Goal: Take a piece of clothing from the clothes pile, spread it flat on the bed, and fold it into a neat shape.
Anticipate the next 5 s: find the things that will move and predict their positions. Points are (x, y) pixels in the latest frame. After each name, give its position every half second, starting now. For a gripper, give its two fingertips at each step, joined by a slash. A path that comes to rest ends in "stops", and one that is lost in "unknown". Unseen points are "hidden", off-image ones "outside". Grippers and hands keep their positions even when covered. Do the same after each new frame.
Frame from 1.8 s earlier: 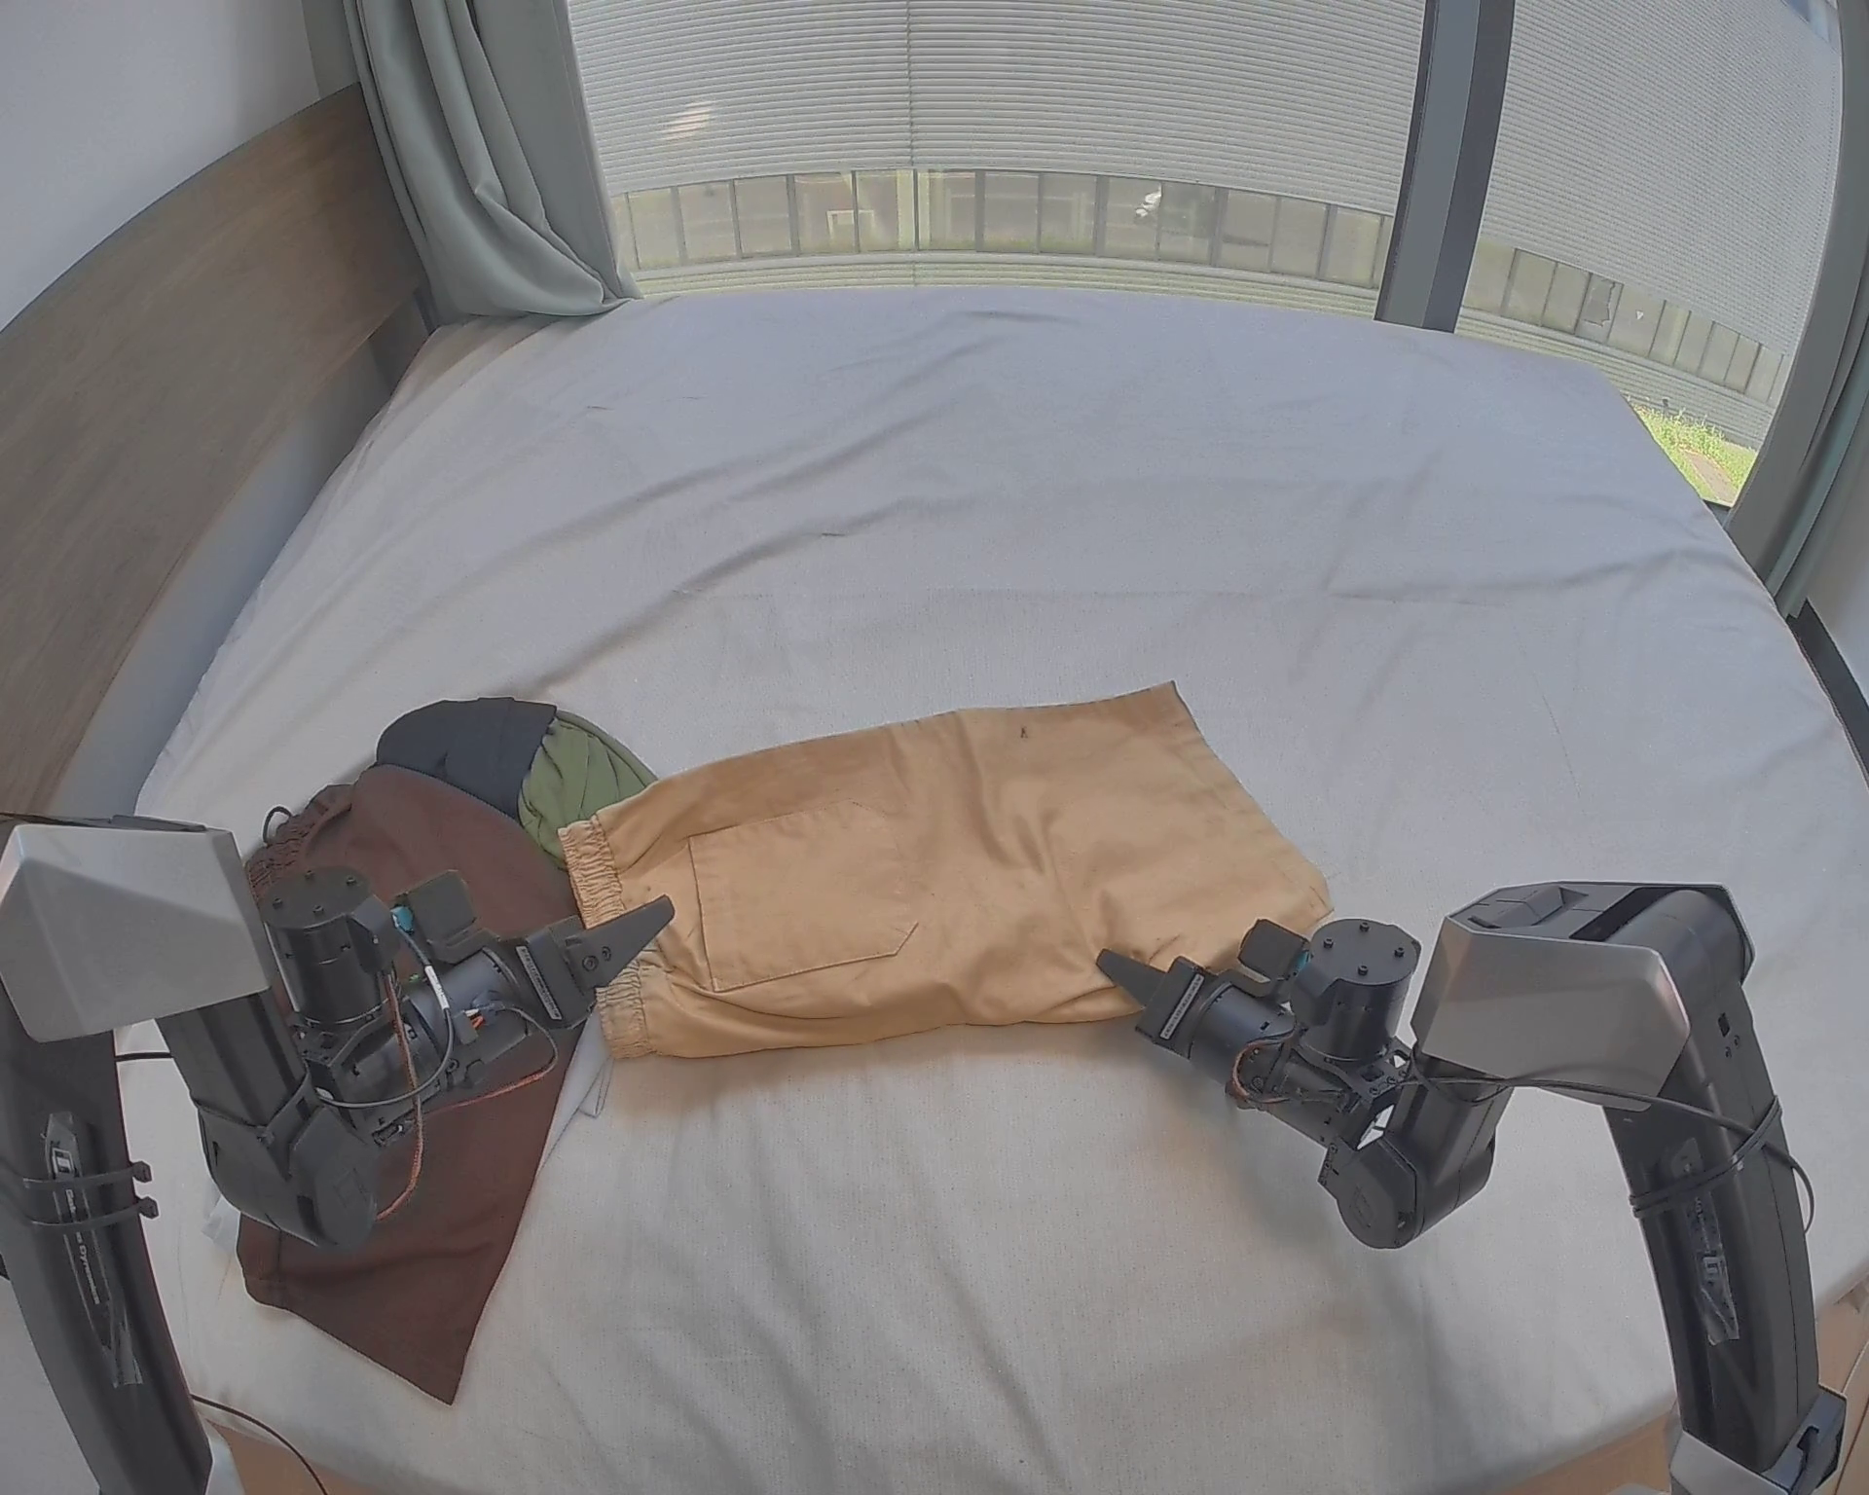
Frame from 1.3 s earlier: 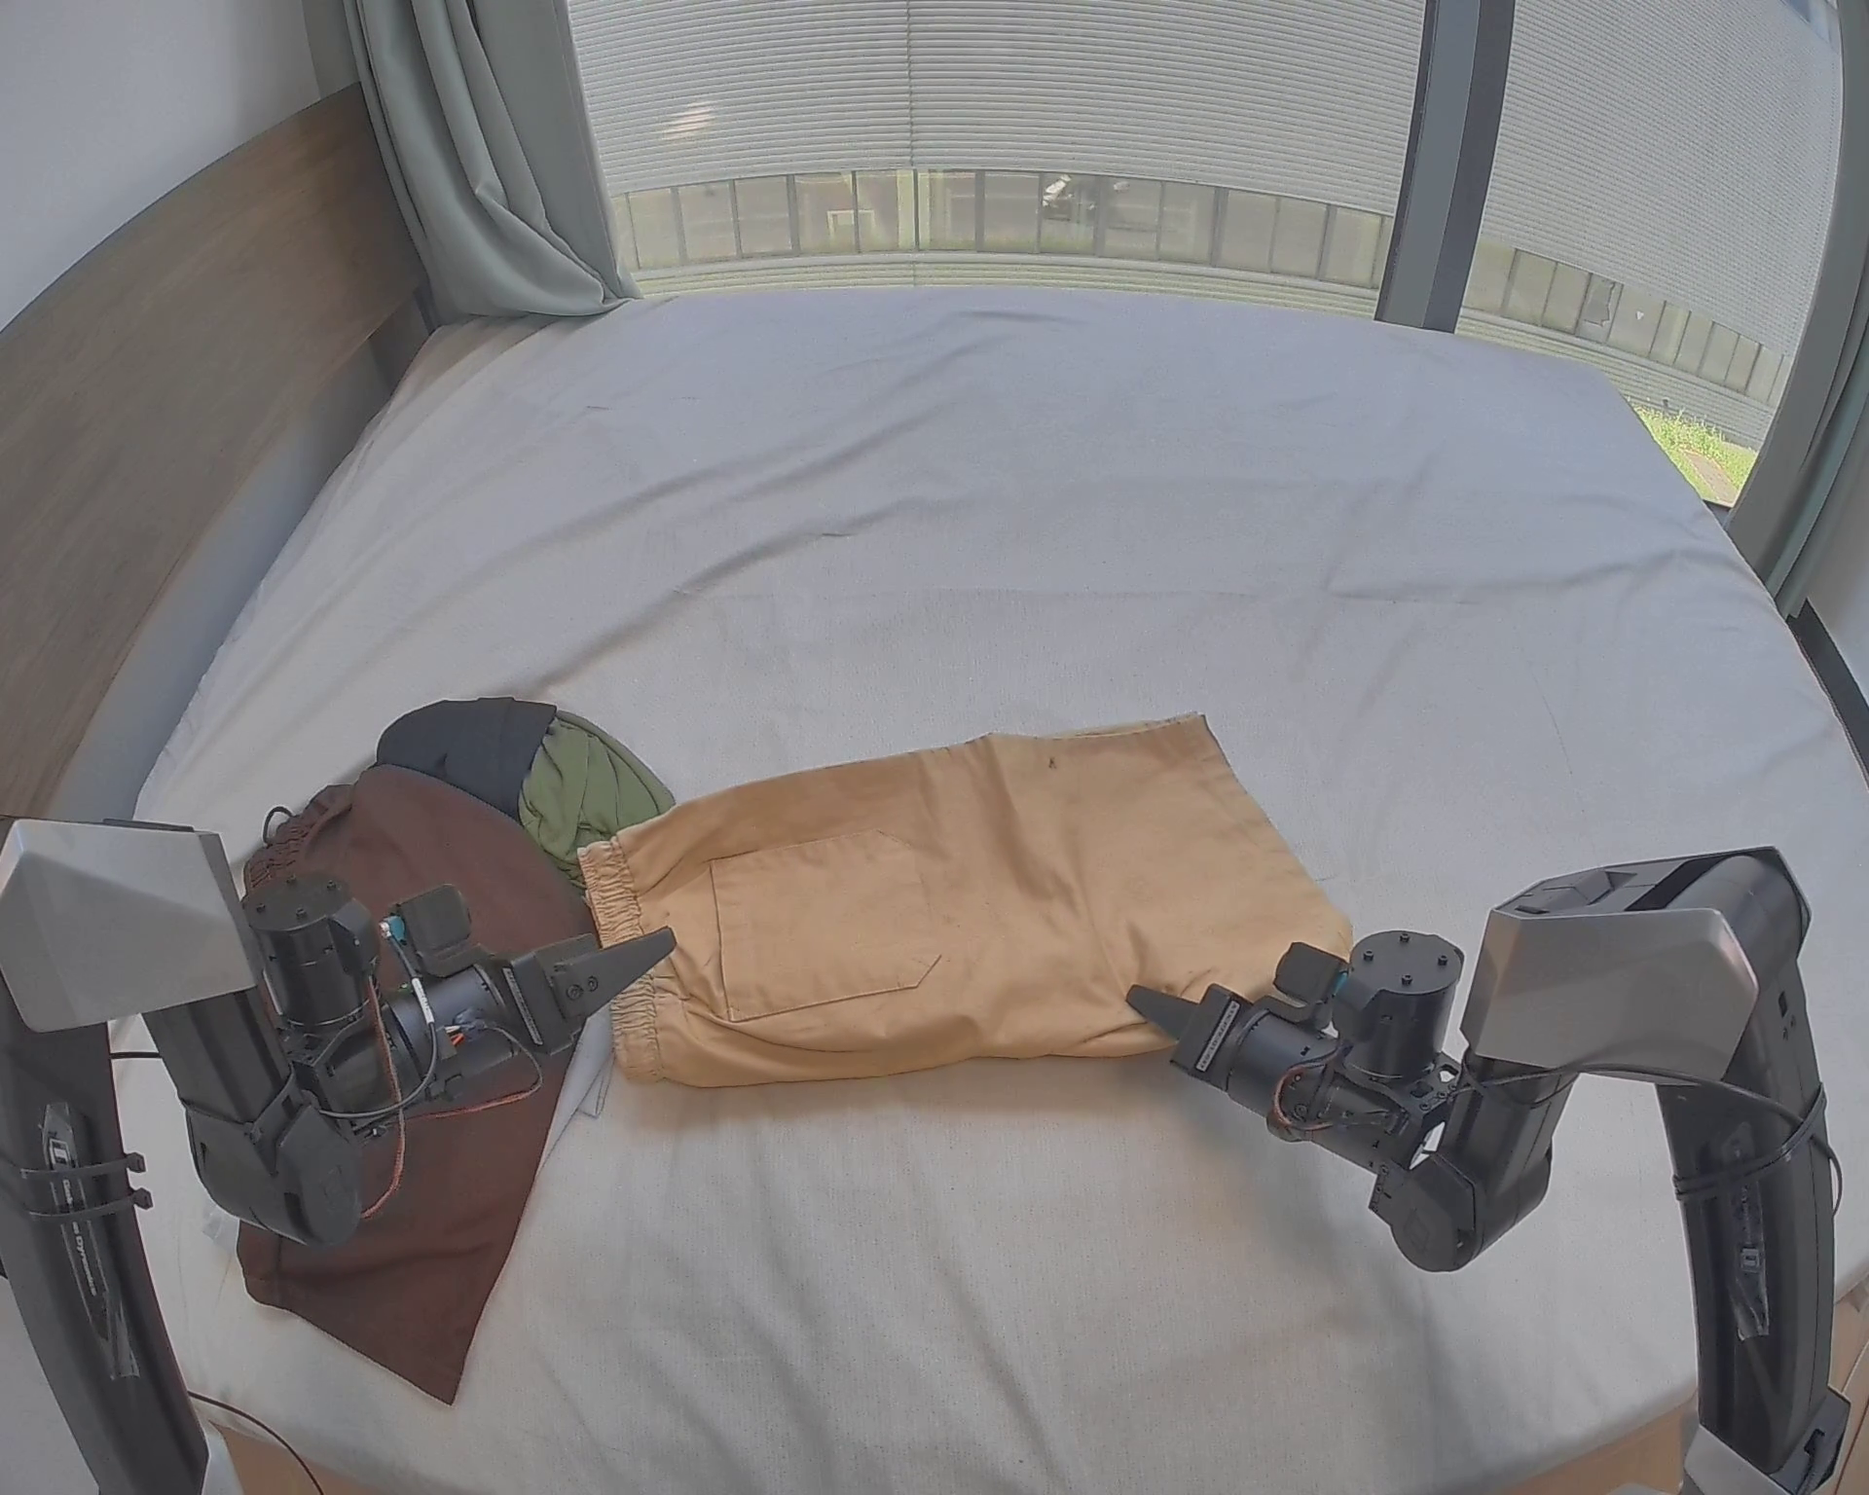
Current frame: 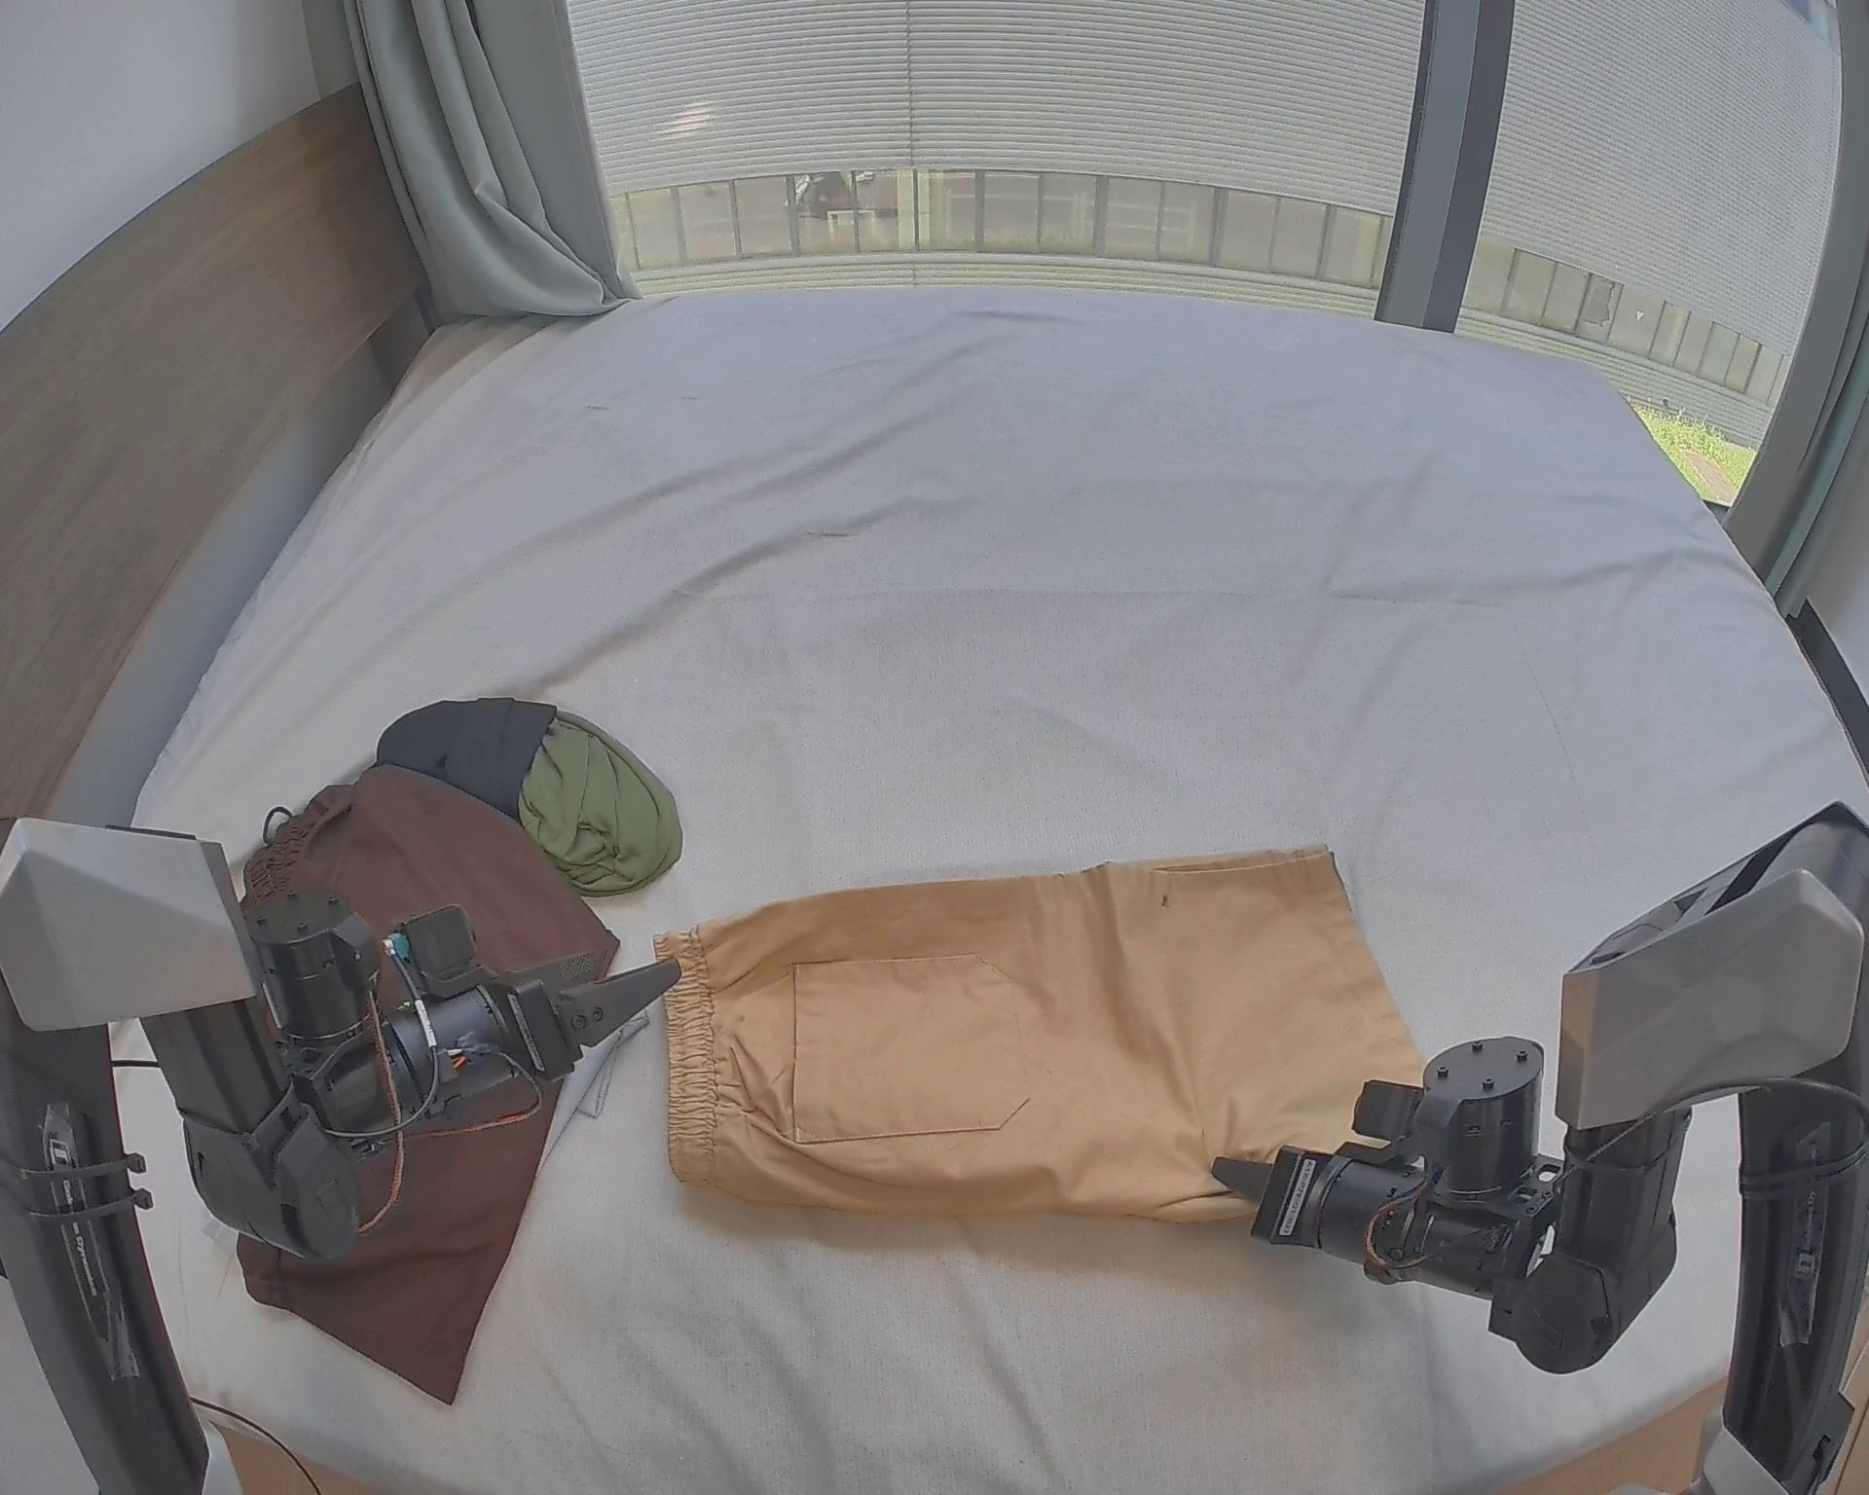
robot's left gripper: (598, 962)/(677, 972) (598, 960)/(677, 970) (599, 962)/(677, 971) (604, 970)/(683, 980) (606, 976)/(685, 986) (622, 995)/(695, 988) (646, 1036)/(717, 1022) (669, 1087)/(744, 1079) (689, 1105)/(772, 1091) (711, 1096)/(793, 1073) (745, 1086)/(755, 1083)
robot's right gripper: (1218, 1162)/(1223, 1163) (1220, 1175)/(1229, 1176) (1176, 1220)/(1272, 1219) (1186, 1224)/(1273, 1204) (1213, 1178)/(1300, 1178) (1217, 1167)/(1304, 1167) (1226, 1094)/(1310, 1091) (1219, 1094)/(1303, 1089) (1206, 1106)/(1292, 1099) stops

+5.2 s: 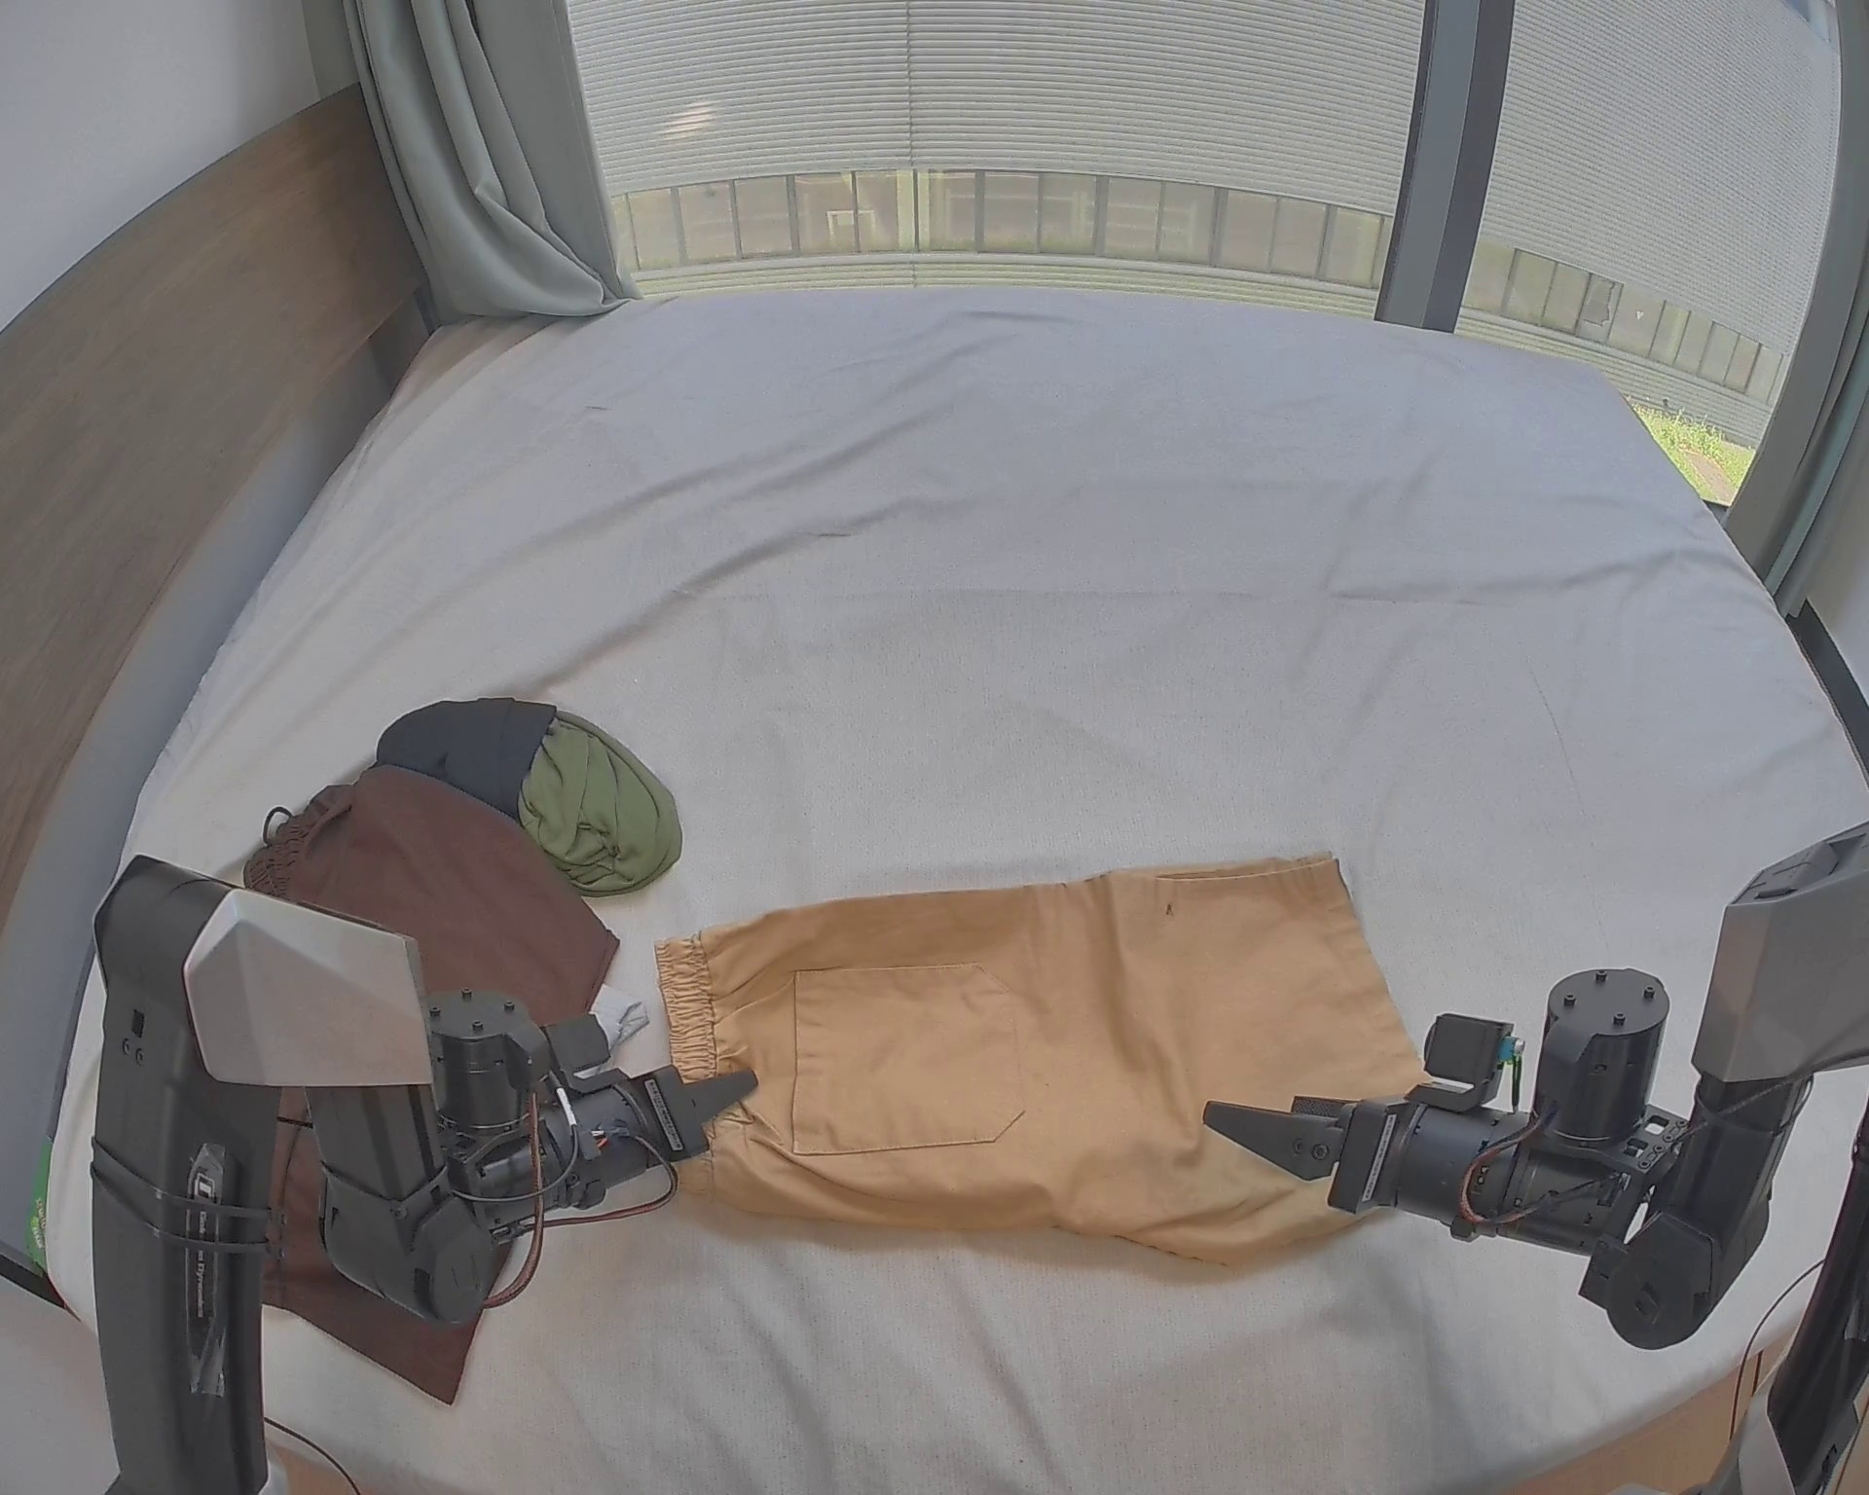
tan shorts: (1054, 1060) (1046, 1054) (1020, 1055) (994, 1056) (967, 1057) (937, 1057) (934, 1057) (936, 1057) (945, 1058) (958, 1060) (979, 1059)
robot's left gripper: (741, 1083)/(752, 1080) (729, 1061)/(740, 1058) (693, 1045)/(702, 1042) (675, 1036)/(684, 1033) (650, 1024)/(658, 1021) (615, 1015)/(621, 1012) (595, 1000)/(601, 997) (626, 993)/(633, 991) (661, 1002)/(668, 1001) (694, 1020)/(702, 1019) (735, 1011)/(744, 1011)

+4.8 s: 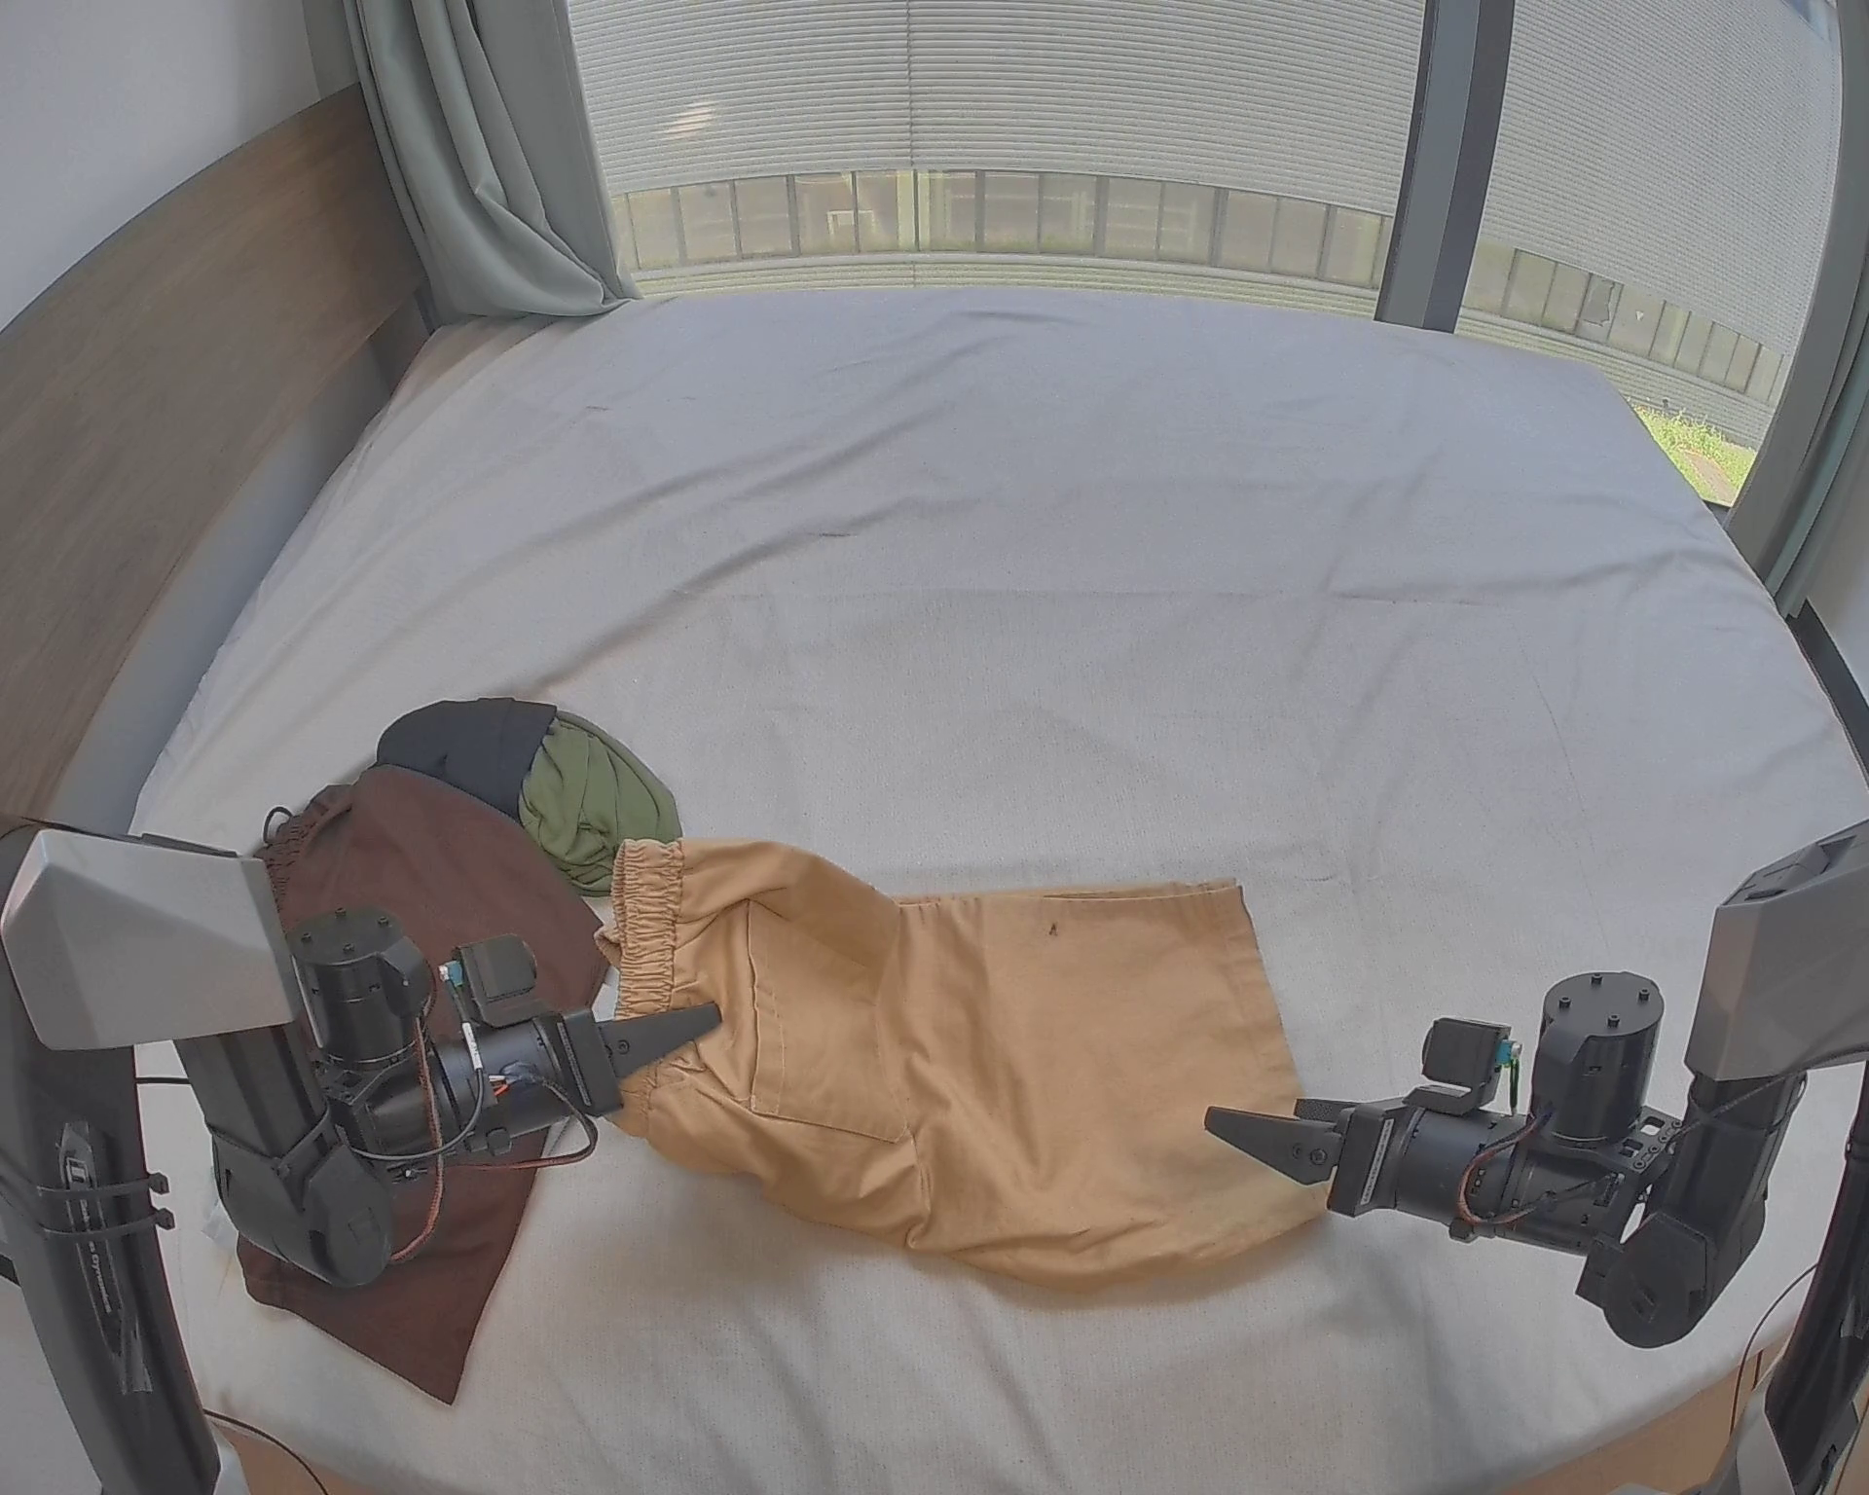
tan shorts: (967, 1060) (997, 1057) (1027, 1053) (1051, 1048) (1083, 1057) (1096, 1070) (1104, 1080) stops
robot's left gripper: (711, 1018)/(719, 1018) (771, 1002)/(780, 1001) (851, 977)/(861, 976) (921, 965)/(930, 962) (1008, 984)/(1017, 980) (1055, 1023)/(1064, 1020) (1061, 1023)/(1081, 1018) (1021, 1015)/(1094, 993) (954, 1008)/(1029, 991) (807, 1016)/(889, 1034) (695, 993)/(771, 1003)
robot's right gripper: (1212, 1111)/(1299, 1101) (1212, 1109)/(1299, 1097) (1214, 1107)/(1301, 1094) (1223, 1074)/(1309, 1065) (1254, 1011)/(1337, 1009) (1263, 984)/(1344, 986) (1263, 980)/(1344, 982) (1258, 987)/(1340, 987) (1198, 1062)/(1284, 1051) (1171, 1113)/(1263, 1103) (1153, 1211)/(1252, 1196)

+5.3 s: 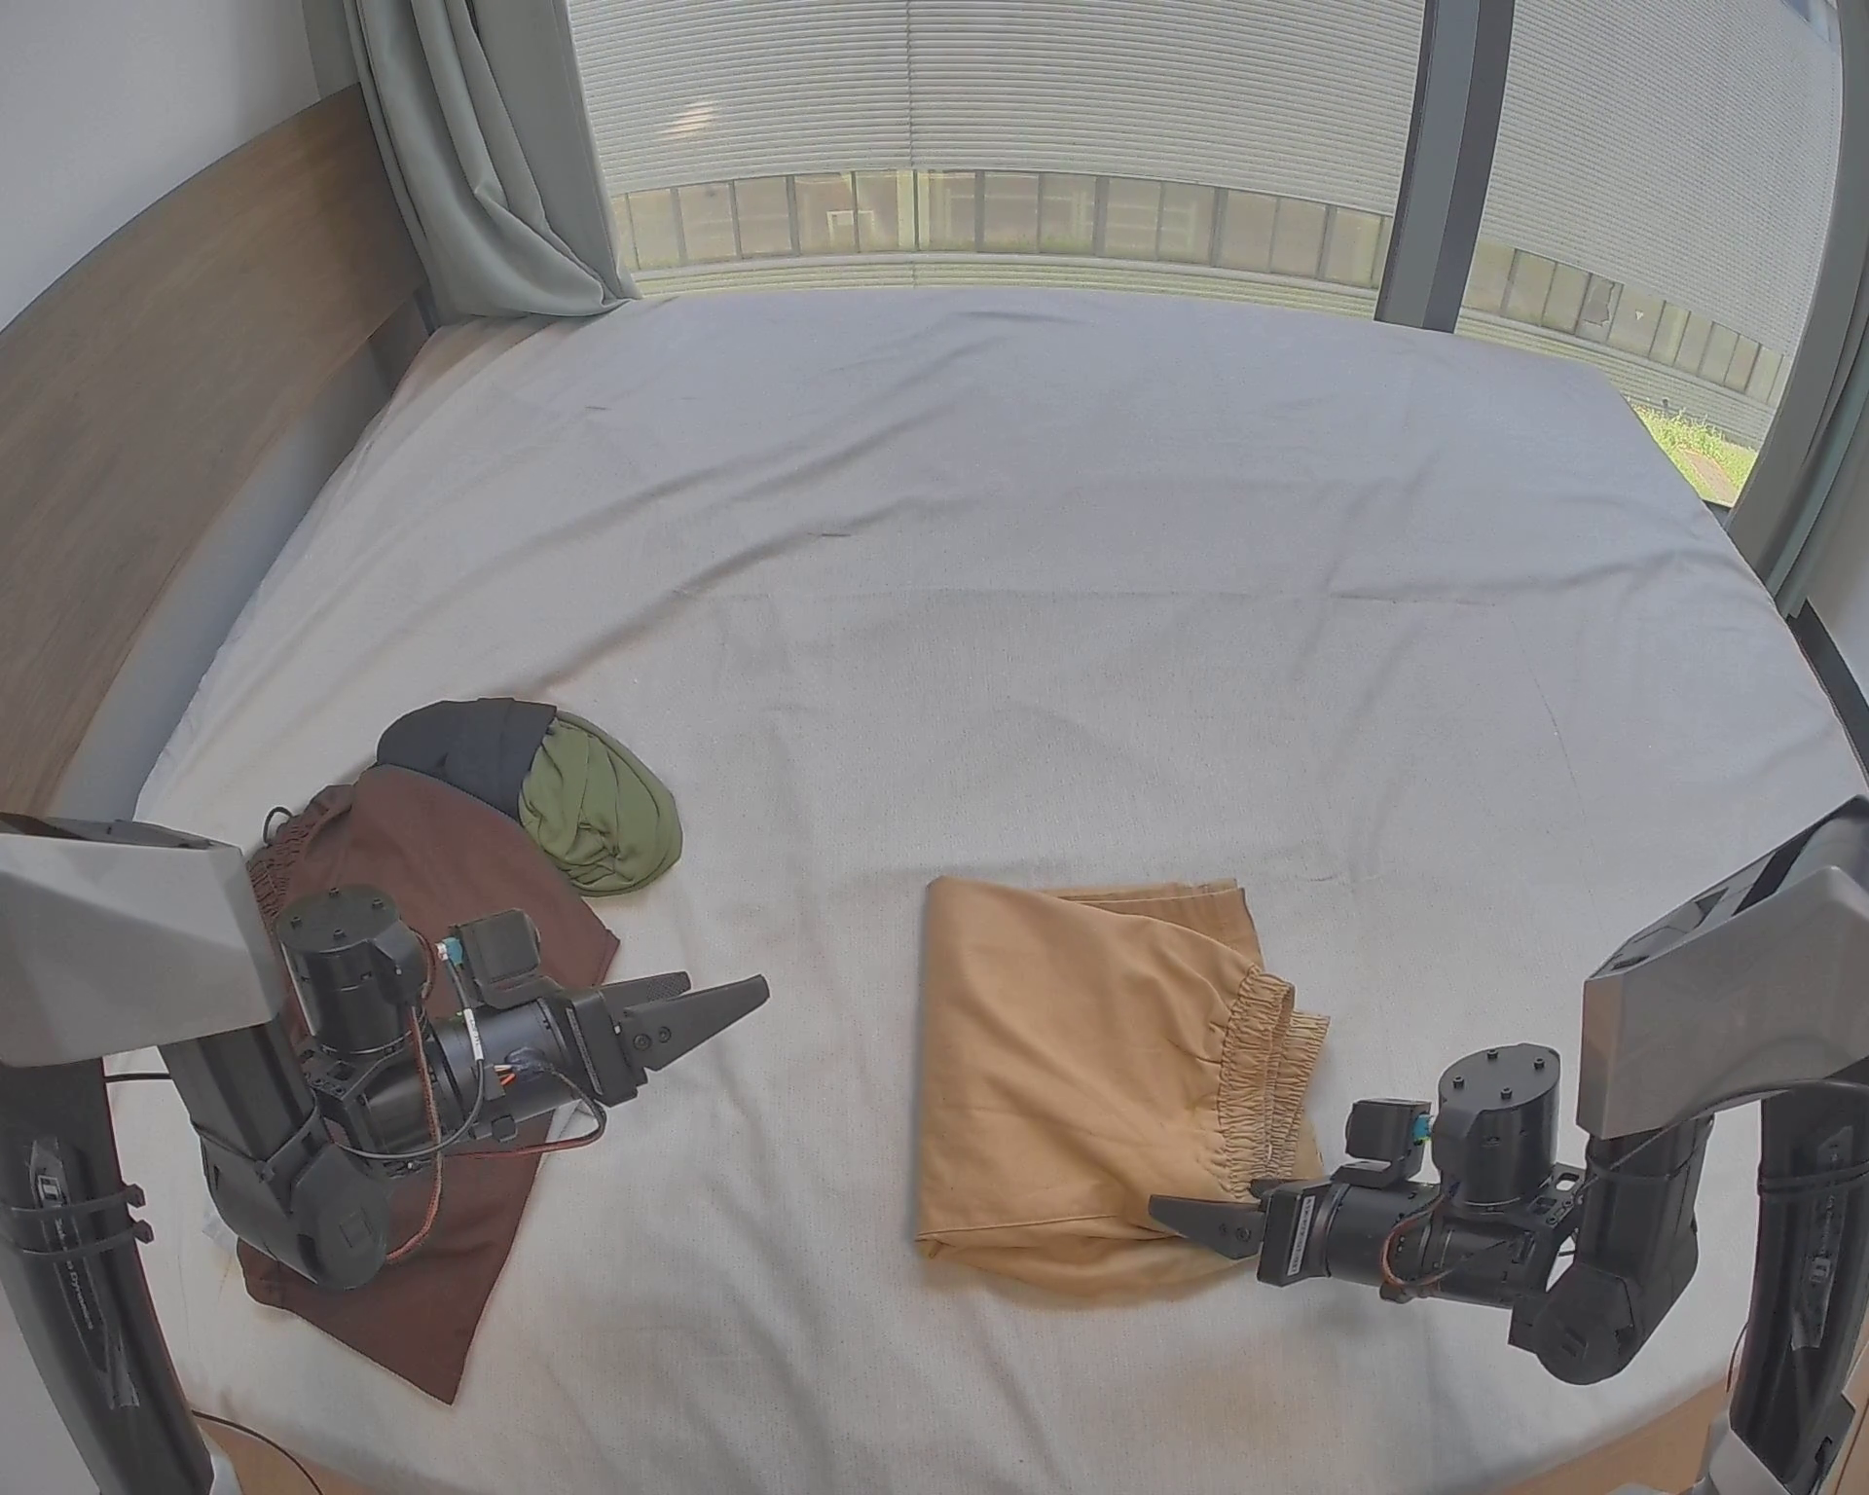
robot's right gripper: (1154, 1196)/(1252, 1181) (1221, 1017)/(1312, 1018) (1201, 1020)/(1292, 1022) (1185, 1021)/(1262, 1024) (1255, 1009)/(1260, 1010) (1288, 1006)/(1292, 1006) (1245, 989)/(1338, 997) (1256, 1101)/(1348, 1085) (1245, 1160)/(1338, 1145) (1220, 1172)/(1309, 1170) (1181, 1142)/(1266, 1156)

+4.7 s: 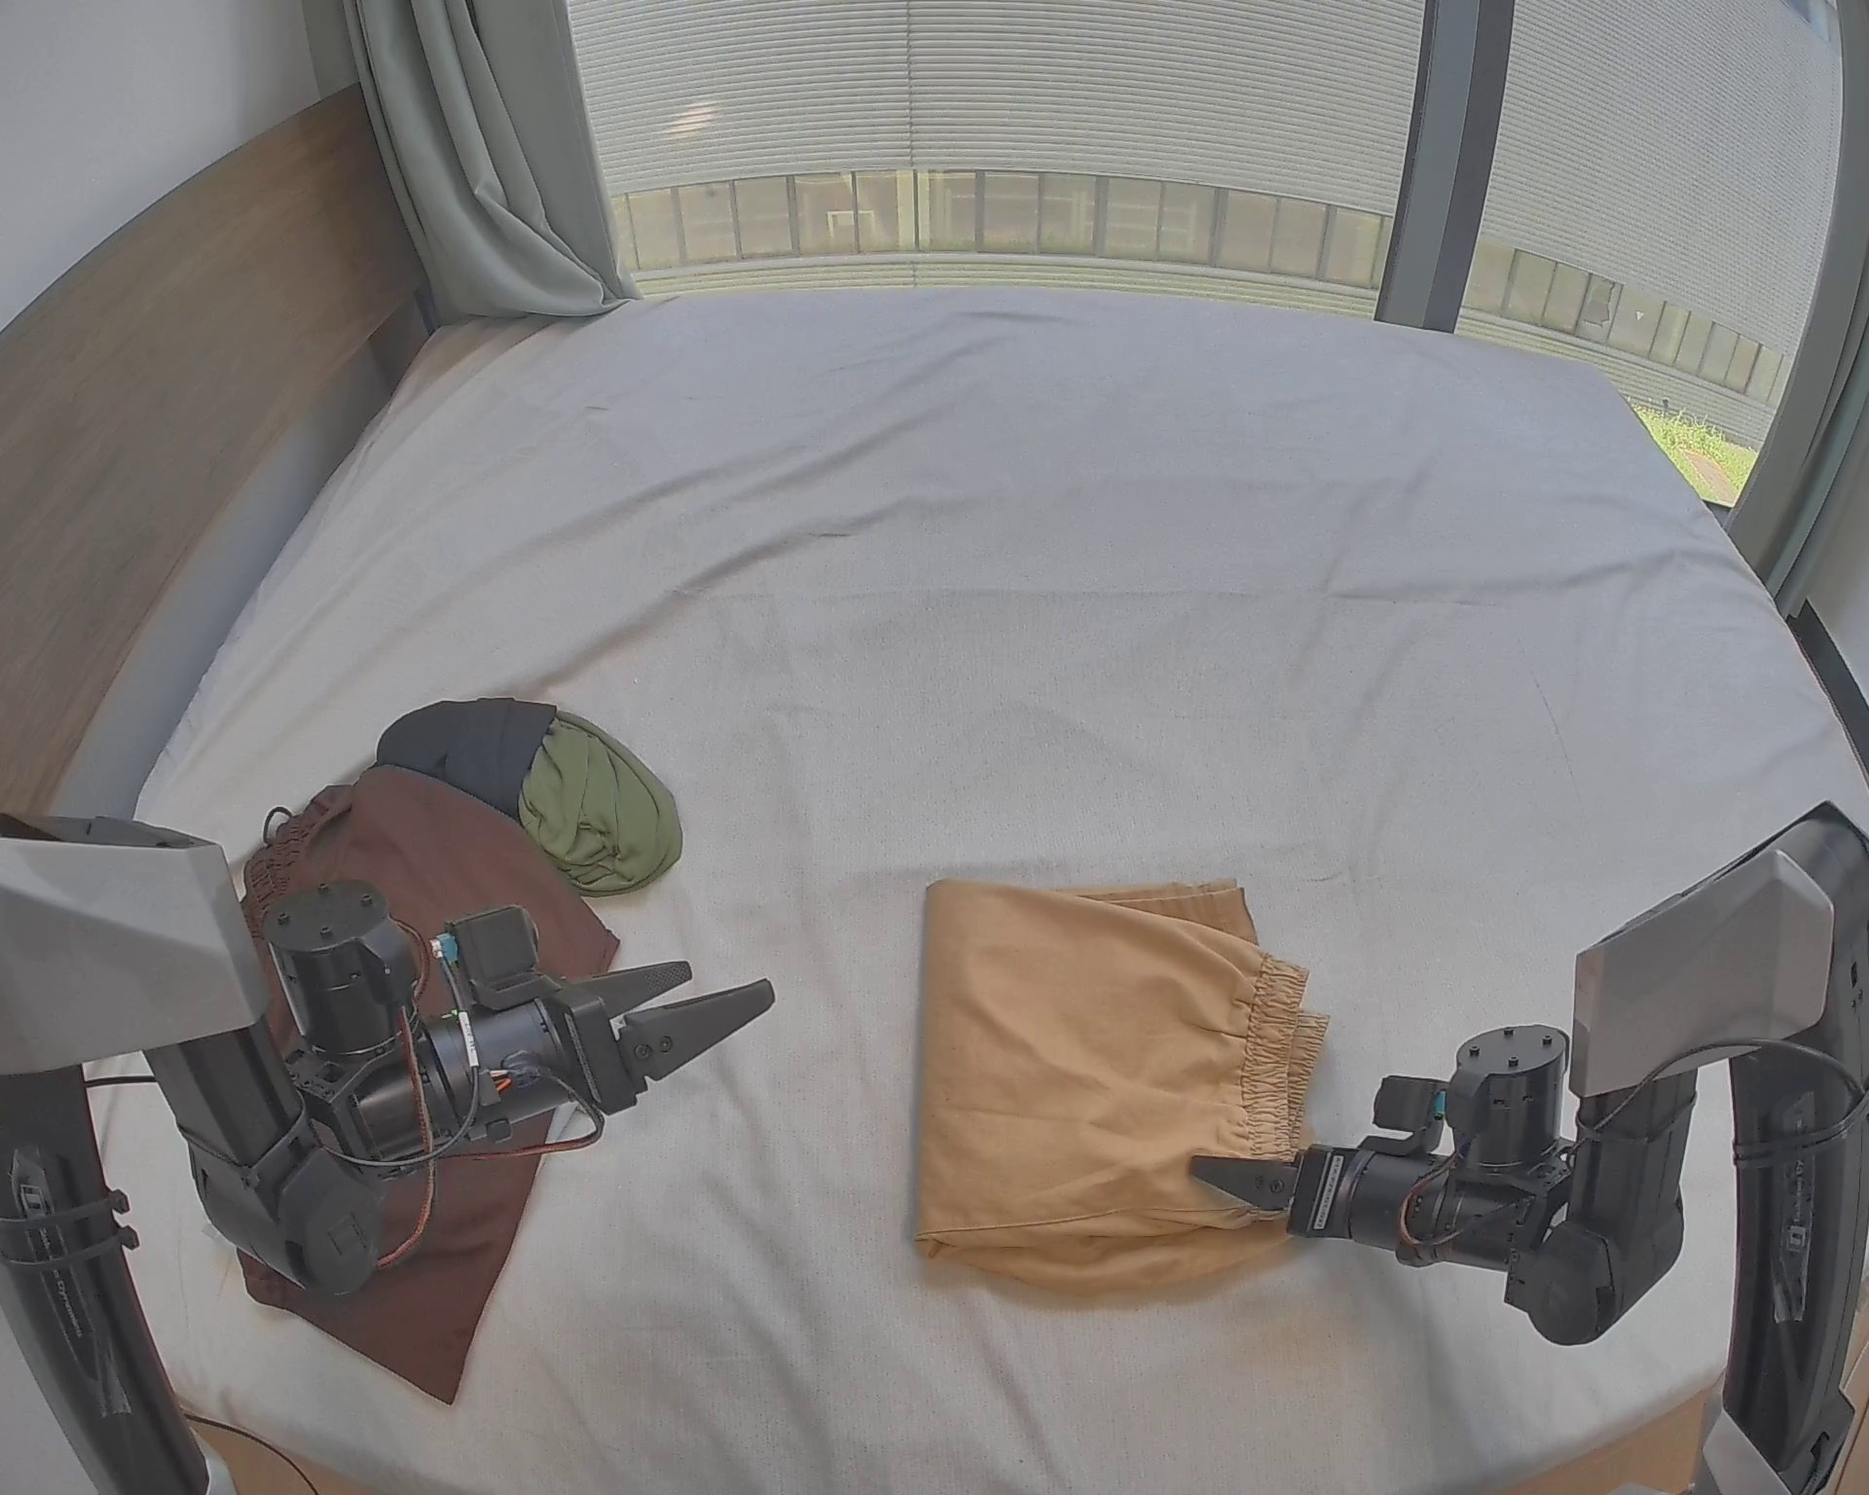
tan shorts: (1113, 1086) (1108, 1086) (1103, 1083) (1096, 1063) (1078, 1028) (1053, 976) (1027, 882) (1006, 779) (981, 750) (963, 698) (958, 649)
robot's right gripper: (1196, 1158)/(1283, 1164) (1180, 1141)/(1264, 1154) (1215, 1139)/(1232, 1142) (1199, 1076)/(1215, 1080) (1179, 1006)/(1193, 1013) (1142, 929)/(1154, 935) (1121, 808)/(1128, 817) (1121, 669)/(1124, 680) (1069, 647)/(1072, 659) (1055, 622)/(1060, 634) (1035, 515)/(1040, 528)

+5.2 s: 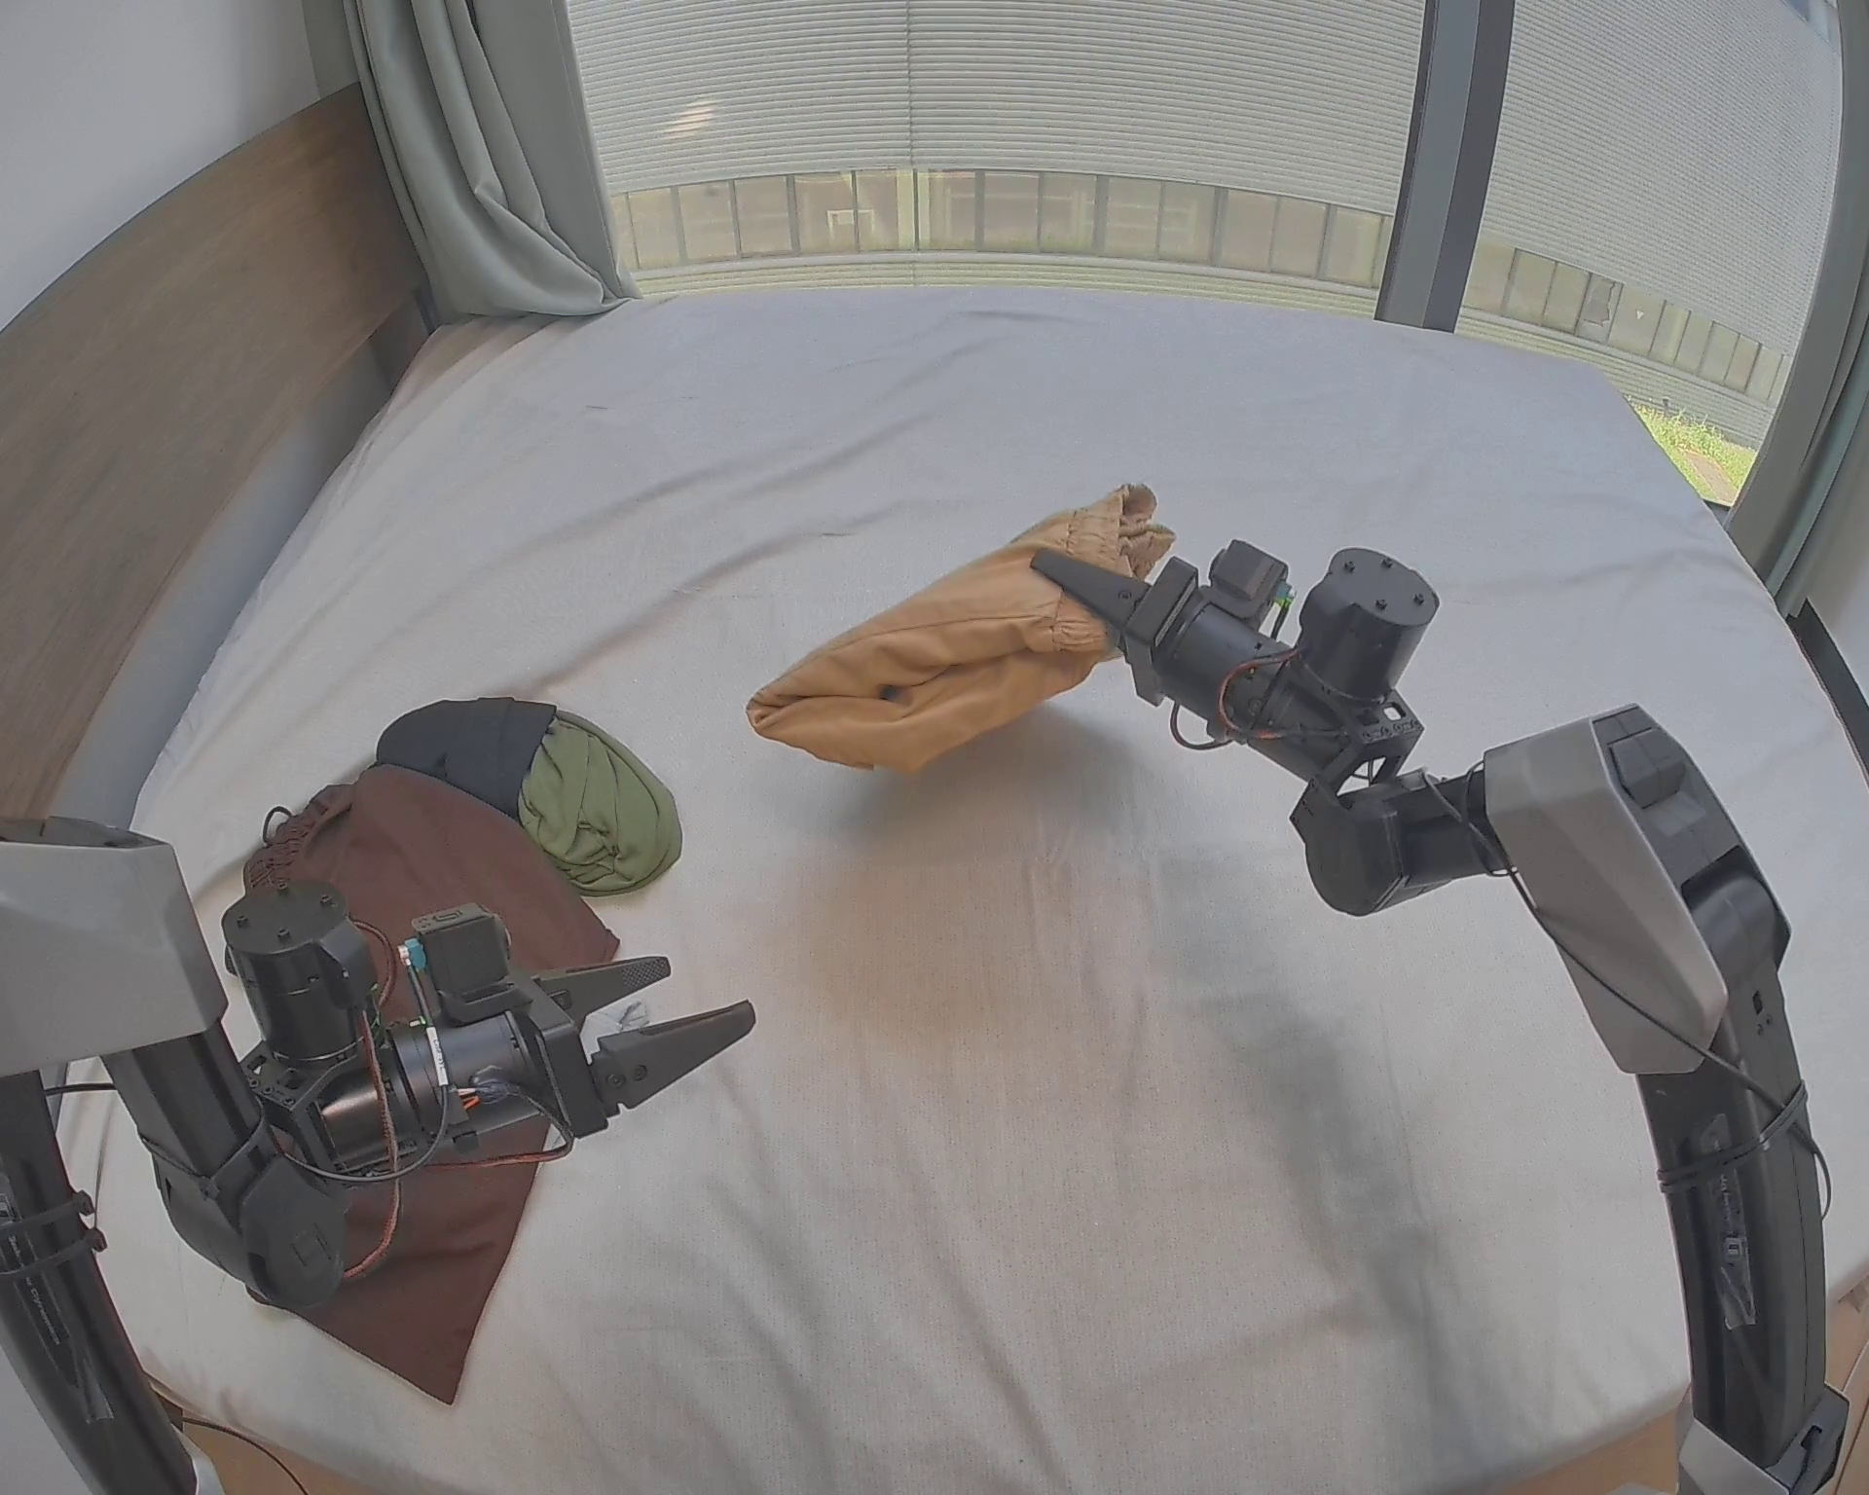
tan shorts: (958, 642) (976, 732) (988, 793) (989, 813) stops
robot's left gripper: (668, 969)/(748, 1019) (667, 971)/(748, 1020) (667, 967)/(747, 1017) (669, 964)/(748, 1017) (667, 958)/(745, 1011) (666, 954)/(745, 1008) (666, 954)/(744, 1007) (666, 956)/(745, 1009) (670, 945)/(745, 1001) (683, 942)/(746, 1046) (530, 934)/(603, 1137)
robot's right gripper: (1041, 560)/(1046, 574) (1080, 718)/(1086, 731) (1087, 796)/(1093, 807) (1080, 815)/(1110, 863) (1153, 793)/(1194, 840) (1140, 687)/(1182, 735) (1085, 733)/(1131, 774) (1075, 772)/(1126, 806) (1110, 699)/(1164, 730) (1267, 728)/(1350, 703) (1598, 785)/(1666, 720)

